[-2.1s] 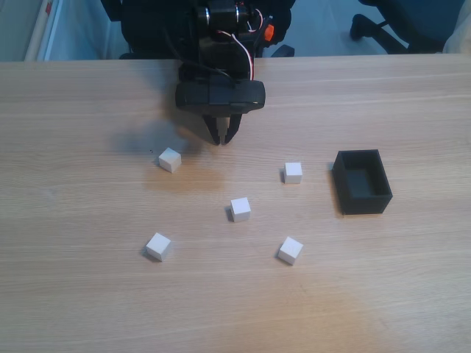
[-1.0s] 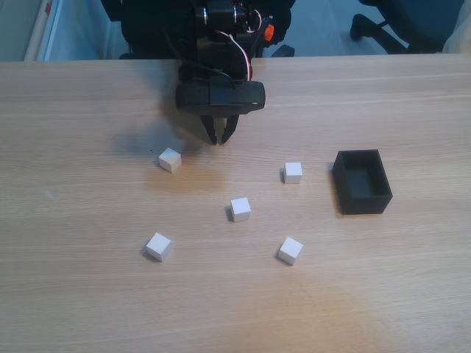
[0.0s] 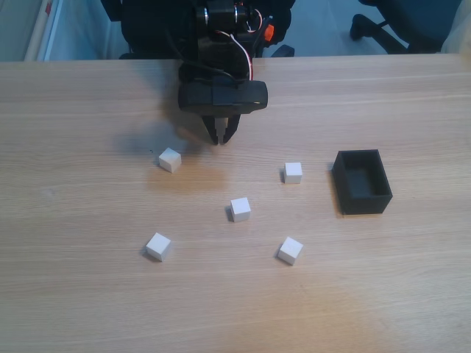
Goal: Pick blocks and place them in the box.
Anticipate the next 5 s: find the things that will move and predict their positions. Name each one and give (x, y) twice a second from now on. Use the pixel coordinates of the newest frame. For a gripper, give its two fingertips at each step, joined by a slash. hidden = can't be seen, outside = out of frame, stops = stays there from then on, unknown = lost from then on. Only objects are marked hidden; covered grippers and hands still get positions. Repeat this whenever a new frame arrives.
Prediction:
white cube: (293, 173) (293, 173) (293, 173) (293, 173) (293, 173) (293, 173) (290, 172) (301, 171) (333, 170) (365, 168) (364, 174)
gripper: (217, 142)/(217, 142) (231, 134)/(239, 134) (248, 139)/(276, 139) (267, 148)/(293, 147) (275, 162)/(300, 160) (280, 174)/(304, 172) (283, 178)/(291, 178) (300, 166)/(308, 165) (360, 145)/(369, 142) (365, 155)/(380, 150) (312, 155)/(323, 152)

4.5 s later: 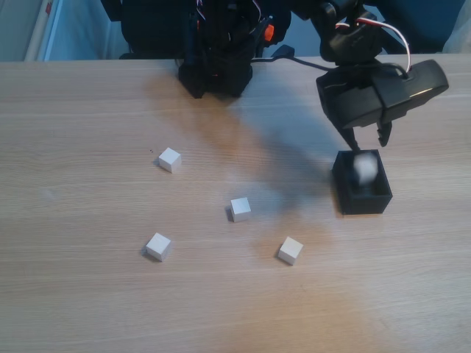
white cube: (365, 168) (364, 174) (363, 181) (362, 185) (362, 185) (362, 185) (362, 185) (362, 185) (362, 185) (361, 187) (358, 191)
white cube: (241, 210) (241, 210) (241, 210) (241, 210) (241, 210) (241, 210) (237, 211) (257, 195) (312, 163) (343, 157) (350, 170)
gripper: (365, 155)/(380, 150) (312, 155)/(323, 152) (243, 146)/(259, 144) (230, 180)/(246, 178) (226, 194)/(244, 192) (227, 209)/(245, 207) (227, 219)/(245, 217) (236, 217)/(244, 215) (314, 166)/(321, 162) (355, 165)/(362, 160) (361, 165)/(376, 155)

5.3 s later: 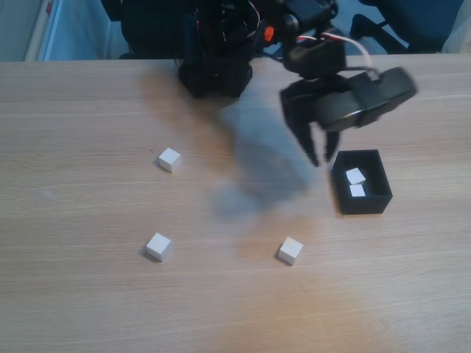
white cube: (290, 251) (290, 251) (290, 251) (291, 252) (292, 253) (293, 254) (288, 258) (296, 218) (354, 140) (352, 154) (369, 183)
gripper: (328, 167)/(331, 166) (261, 183)/(269, 183) (271, 208)/(292, 208) (283, 225)/(305, 224) (289, 243)/(311, 243) (287, 260)/(310, 260) (285, 267)/(295, 267) (293, 227)/(303, 227) (351, 150)/(359, 146) (377, 147)/(389, 139) (304, 155)/(306, 154)

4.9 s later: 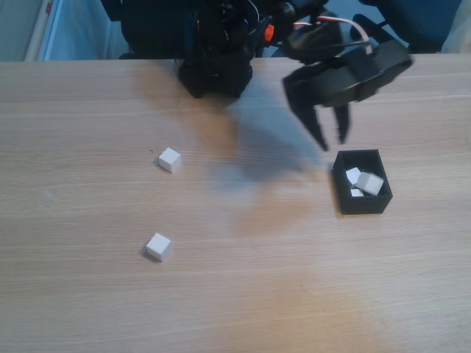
white cube: (158, 247) (158, 247) (158, 247) (158, 247) (158, 247) (157, 247) (160, 241) (228, 204) (308, 172) (356, 160) (357, 165)
gripper: (331, 152)/(338, 149) (217, 174)/(221, 174) (168, 199)/(191, 204) (146, 221)/(172, 230) (155, 234)/(182, 242) (148, 247)/(173, 255) (147, 250)/(155, 253) (221, 208)/(230, 208) (318, 171)/(327, 168) (357, 166)/(366, 162) (361, 163)/(373, 157)

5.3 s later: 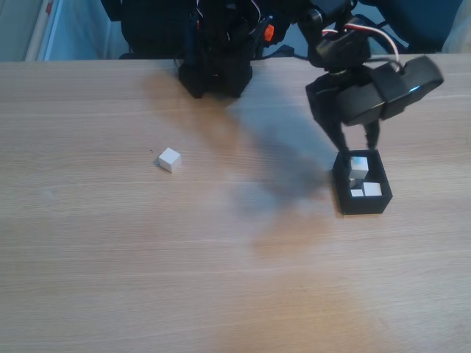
white cube: (170, 160) (170, 160) (170, 160) (170, 160) (170, 160) (170, 160) (177, 163) (205, 163) (295, 148) (358, 145) (370, 172)
gripper: (356, 161)/(369, 156) (251, 176)/(273, 175) (169, 165)/(193, 171) (155, 151)/(178, 159) (162, 150)/(184, 158) (161, 160)/(182, 167) (165, 161)/(172, 163) (199, 171)/(207, 172) (325, 147)/(333, 143) (348, 156)/(356, 152) (365, 167)/(376, 161)

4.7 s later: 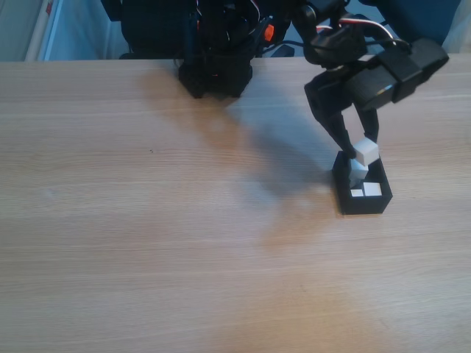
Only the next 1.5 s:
white cube: (366, 151) (372, 185) stops
gripper: (360, 159)/(368, 155) (364, 170)/(379, 162) (310, 166)/(310, 166) (235, 159)/(235, 159)

